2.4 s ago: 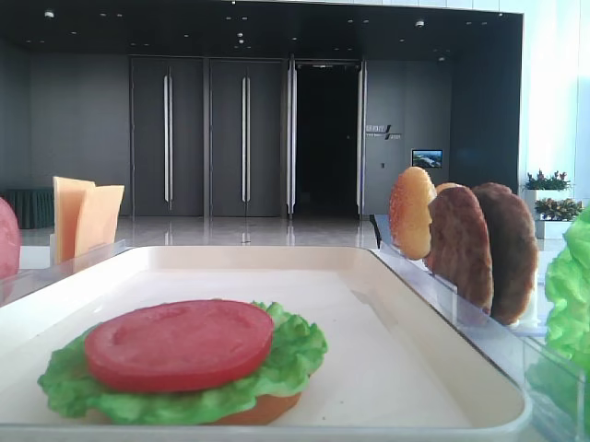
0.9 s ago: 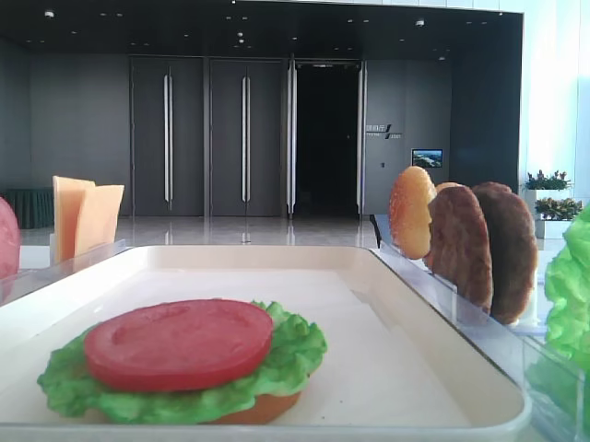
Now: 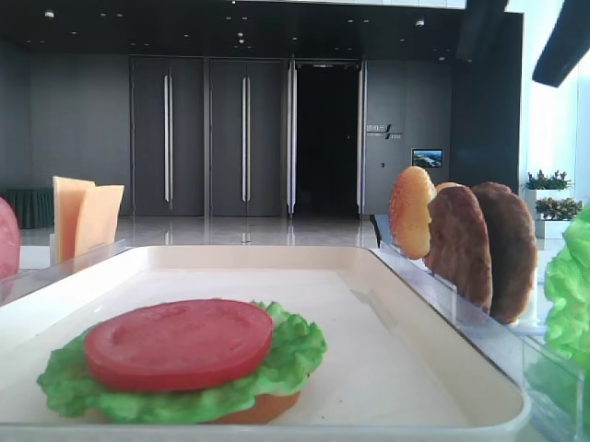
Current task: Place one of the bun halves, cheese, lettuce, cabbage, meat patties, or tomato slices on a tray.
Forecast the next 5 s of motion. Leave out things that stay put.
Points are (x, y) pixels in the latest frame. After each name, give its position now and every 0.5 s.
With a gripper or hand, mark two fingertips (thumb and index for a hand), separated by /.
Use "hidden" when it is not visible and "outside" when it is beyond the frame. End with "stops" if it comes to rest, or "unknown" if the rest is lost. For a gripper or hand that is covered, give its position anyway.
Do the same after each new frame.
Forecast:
brown meat patty: (459, 250) (459, 250) (459, 250) (459, 250) (459, 250) (459, 250) (459, 250) (462, 253) (452, 196) (444, 90) hidden
robot's right gripper: (468, 74)/(530, 92) (414, 118)/(472, 137) (421, 162)/(480, 176) (417, 192)/(474, 205) (414, 195)/(469, 206) (414, 196)/(469, 207) (415, 220)/(469, 229) (426, 240)/(466, 246) (447, 221)/(463, 223) (431, 43)/(448, 48) outside

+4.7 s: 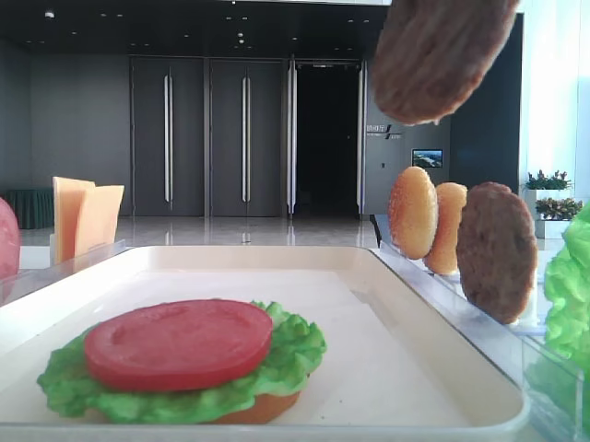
brown meat patty: (444, 48) hidden hidden hidden (138, 203) (167, 212) (182, 220) (185, 225) (187, 230) (187, 239) (179, 271)
robot's right gripper: outside outside outside outside (147, 147)/(163, 169) (190, 191)/(203, 209) (196, 190)/(209, 206) (200, 197)/(212, 213) (204, 207)/(217, 223) (201, 201)/(214, 218) (190, 234)/(203, 251)

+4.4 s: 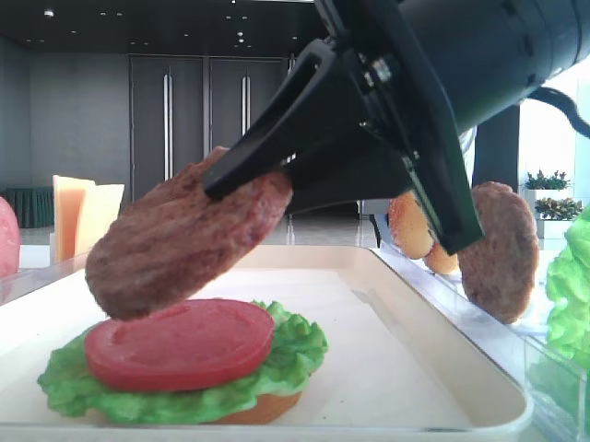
brown meat patty: (188, 235) (180, 267) (172, 290) (167, 269) (178, 282) (193, 303) (199, 317) stops
human hand: outside outside outside outside outside (361, 208)/(358, 223) (366, 212)/(362, 228) (365, 216)/(362, 232) stops
robot's right gripper: (202, 203)/(215, 219) (191, 228)/(204, 245) (189, 259)/(203, 276) (181, 233)/(193, 250) (184, 235)/(214, 271) (209, 251)/(254, 295) (285, 212)/(327, 240) outside outside stops

